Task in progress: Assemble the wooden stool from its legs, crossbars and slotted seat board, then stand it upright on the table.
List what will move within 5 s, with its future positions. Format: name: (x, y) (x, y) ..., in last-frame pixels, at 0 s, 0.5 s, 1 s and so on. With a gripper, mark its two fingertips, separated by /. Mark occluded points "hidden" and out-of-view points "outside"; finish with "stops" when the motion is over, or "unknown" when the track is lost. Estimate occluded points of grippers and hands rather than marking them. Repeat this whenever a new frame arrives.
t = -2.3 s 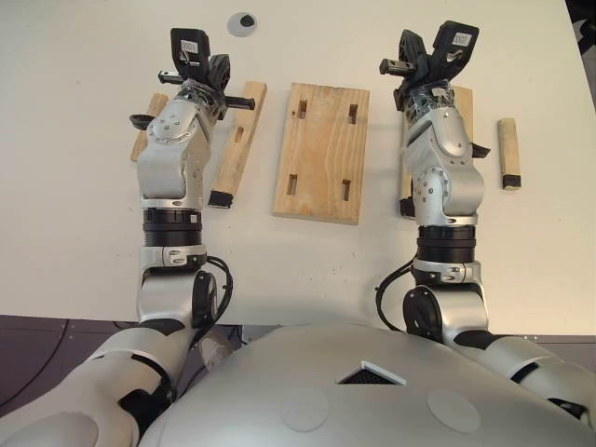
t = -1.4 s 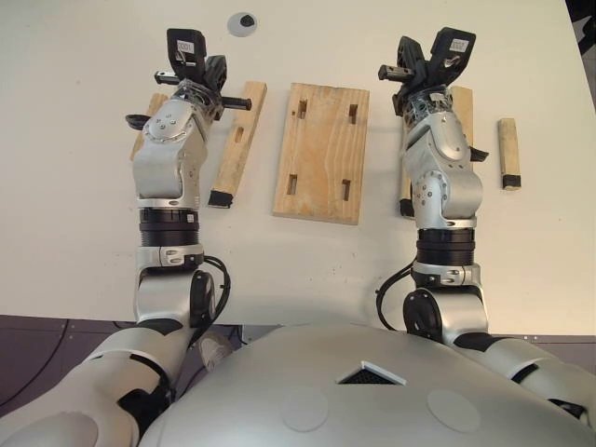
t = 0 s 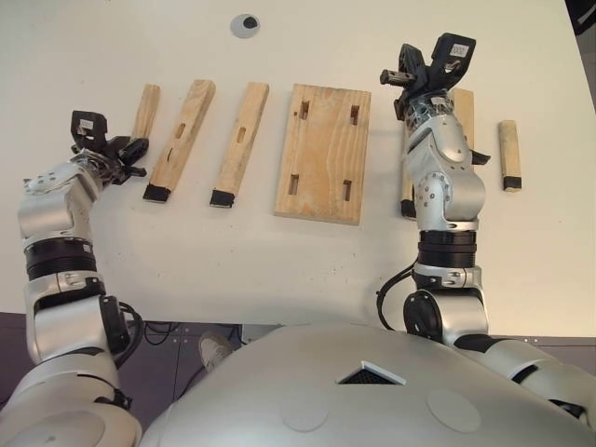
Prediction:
long wooden crossbar: (144, 124) (231, 37) (321, 41) (342, 39) (457, 41) (519, 87) (512, 107) (507, 118) (495, 128) (487, 133) (488, 130)
wooden leg with black tip: (460, 151) (460, 151) (460, 151) (460, 151) (460, 151) (460, 151) (461, 152) (461, 156) (457, 161) stops
left gripper: (128, 139)/(147, 141) (212, 53)/(233, 64) (296, 53)/(315, 72) (280, 57)/(301, 76) (221, 54)/(246, 69) (154, 69)/(166, 68) (147, 73)/(158, 72) (150, 77)/(161, 76) (154, 97)/(164, 95) (154, 120)/(163, 116) (151, 139)/(159, 135)
right gripper: (404, 45)/(418, 49) (369, 21)/(387, 24) (337, 0)/(357, 0) (368, 0)/(386, 0) (483, 10)/(500, 11) (545, 51)/(560, 54) (537, 75)/(551, 78) (518, 94)/(534, 95) (473, 123)/(499, 115) (451, 140)/(482, 123) (458, 129)/(488, 106)

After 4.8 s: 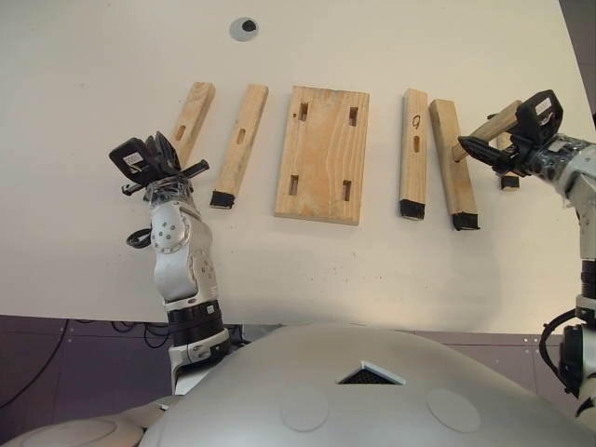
long wooden crossbar: (488, 130) (488, 130) (488, 130) (488, 130) (487, 127) (486, 122) (488, 97) hidden hidden hidden hidden
wooden leg with black tip: (454, 164) (454, 164) (454, 164) (454, 164) (454, 161) (454, 155) (454, 130) (410, 9) (403, 9) (399, 21) (388, 32)
left gripper: (150, 136)/(158, 131) (152, 143)/(159, 140) (153, 144)/(161, 140) (155, 148)/(163, 144) (155, 143)/(165, 139) (155, 133)/(166, 130) (146, 62)/(157, 60) (177, 0)/(212, 0) (219, 0)/(261, 0) (262, 0)/(304, 0) (283, 0)/(320, 0)
right gripper: (458, 139)/(488, 116) (457, 115)/(487, 91) (456, 128)/(484, 105) (453, 160)/(481, 139) (452, 178)/(480, 161) (454, 183)/(481, 170) (452, 163)/(480, 153) (403, 34)/(432, 20) (394, 34)/(419, 10) (397, 54)/(421, 27) (392, 79)/(416, 48)

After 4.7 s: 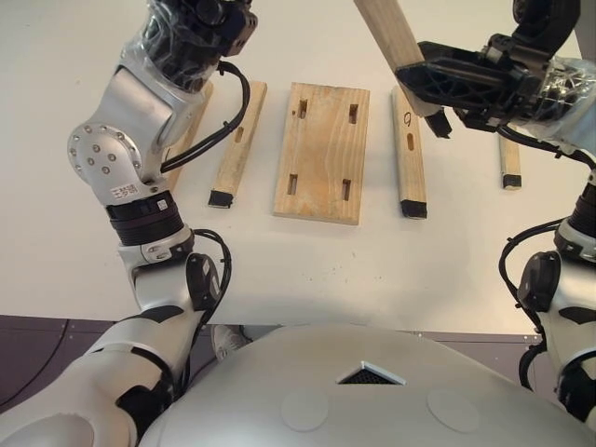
long wooden crossbar: hidden hidden (389, 2) hidden (314, 56) (309, 77) (308, 85) (307, 84) (315, 102) (341, 152) (343, 140)
wooden leg with black tip: (391, 30) (386, 33) (382, 35) (348, 33) (271, 68) (248, 88) (245, 93) (244, 92) (247, 99) (272, 126) (273, 122)
slotted wooden seat board: (322, 153) (322, 153) (322, 153) (322, 153) (322, 153) (322, 153) (322, 153) (322, 153) (323, 153) (329, 151) (329, 139)
left gripper: (265, 0)/(307, 0) (294, 0)/(328, 0) (312, 0)/(337, 0) (282, 0)/(305, 0) (225, 0)/(247, 2) (212, 22)/(234, 26) (212, 26)/(234, 35) (210, 28)/(231, 36) (225, 44)/(238, 64) (276, 88)/(279, 133) (228, 85)/(245, 130)
right gripper: (395, 73)/(418, 44) (391, 83)/(414, 51) (388, 90)/(410, 57) (380, 100)/(383, 71) (430, 30)/(432, 19) (447, 9)/(451, 2) (446, 14)/(450, 7) (444, 19)/(449, 13) (441, 38)/(446, 31) (438, 69)/(442, 63) (436, 75)/(441, 69)

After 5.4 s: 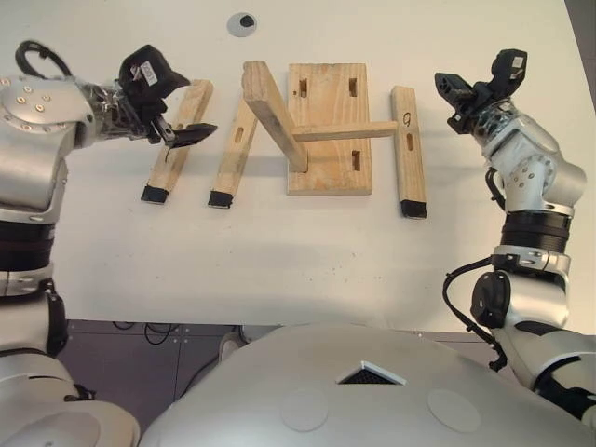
wooden leg with black tip and pen stroke: (179, 141) (179, 141) (182, 141) (231, 63) (293, 5) (335, 5) (335, 4) (367, 21) (411, 62) (409, 87) (421, 87)
left gripper: (190, 83)/(218, 128) (160, 154)/(194, 171) (156, 164)/(183, 176) (231, 71)/(257, 75) (295, 0)/(322, 14) (312, 0)/(337, 35) (310, 0)/(338, 33) (287, 0)/(318, 17) (256, 0)/(284, 0) (251, 0)/(278, 0) (252, 0)/(278, 0)
right gripper: (435, 79)/(440, 73) (455, 59)/(460, 52) (448, 61)/(453, 54) outside outside outside outside outside (443, 1)/(464, 0) (435, 51)/(446, 36) (442, 75)/(444, 47)

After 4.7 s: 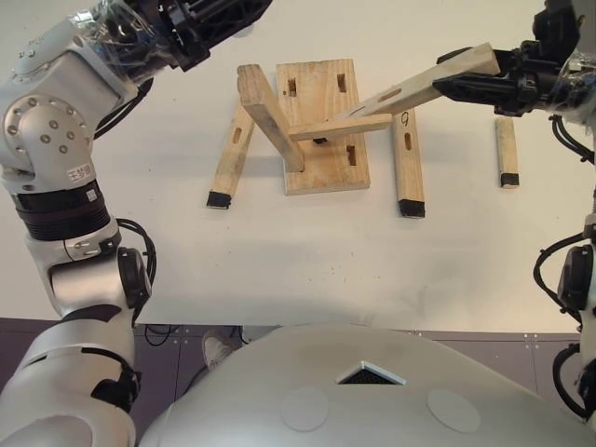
long wooden crossbar: (343, 128) (343, 128) (343, 129) (343, 131) (344, 132) (339, 135) (327, 154) (322, 168) (319, 169) (318, 163) (317, 150)
wooden leg with black tip: (274, 118) (274, 118) (273, 121) (273, 126) (273, 131) (268, 138) (262, 168) (253, 185) (248, 183) (247, 175) (244, 154)
wooden leg with black tip and pen stroke: (410, 94) (428, 83) (427, 89) (426, 96) (422, 103) (414, 104) (396, 116) (390, 127) (386, 130) (386, 128) (387, 120)
slim wooden leg with black tip: (238, 144) (238, 144) (238, 144) (238, 145) (237, 145) (237, 146) (236, 148) (229, 152) stops
slotted wooden seat board: (324, 127) (324, 127) (322, 128) (320, 130) (318, 133) (313, 136) (301, 151) (292, 161) (291, 163) (295, 158) (300, 147)
left gripper: (247, 0)/(275, 0) (255, 0)/(280, 0) (257, 0)/(283, 0) (257, 0)/(283, 0) (241, 0)/(274, 0) (216, 0)/(259, 0) (259, 26)/(300, 32) (204, 0)/(243, 0) (206, 116)/(235, 136) (225, 121)/(247, 142) (229, 98)/(250, 115)
right gripper: (432, 84)/(438, 60) (449, 70)/(448, 38) (443, 82)/(439, 47) (438, 98)/(431, 60) (434, 111)/(426, 71) (425, 113)/(417, 74) (405, 126)/(391, 88) (399, 138)/(384, 102) (393, 142)/(380, 105) (389, 143)/(376, 105) (374, 147)/(358, 104)

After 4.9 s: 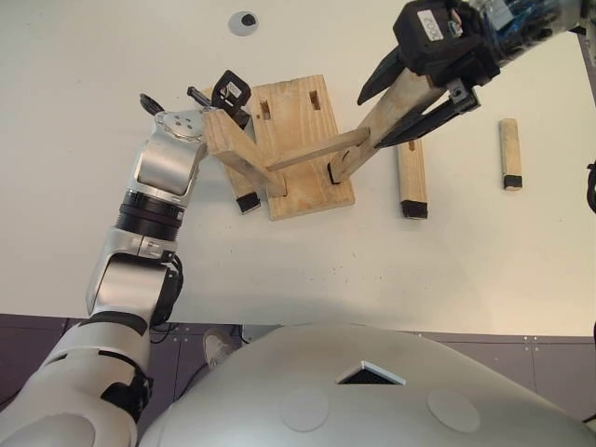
long wooden crossbar: (317, 150) (319, 149) (321, 144) (324, 142) (326, 142) (326, 142) (323, 132) (318, 116) (312, 103) (301, 102) (289, 100)
wooden leg with black tip: (244, 155) (246, 152) (245, 142) (248, 137) (251, 137) (251, 137) (250, 122) (248, 98) (245, 78) (236, 72) (226, 66)
wooden leg with black tip and pen stroke: (386, 120) (390, 118) (395, 118) (400, 118) (401, 118) (399, 118) (395, 112) (391, 103) (384, 95) (365, 96) (346, 97)
slotted wooden seat board: (300, 147) (301, 146) (307, 140) (312, 139) (313, 140) (313, 141) (315, 134) (318, 122) (318, 112) (312, 113) (306, 115)
left gripper: (229, 99)/(250, 116) (230, 93)/(252, 109) outside outside outside outside outside outside (323, 69)/(337, 75) (270, 64)/(284, 70) (217, 60)/(232, 65)
right gripper: (374, 147)/(358, 104) outside outside (436, 5)/(451, 0) (427, 2)/(442, 3) (410, 9)/(425, 13) (400, 13)/(416, 18) (397, 12)/(413, 16) (391, 18)/(406, 21) (370, 52)/(384, 50) (350, 86)/(363, 79)

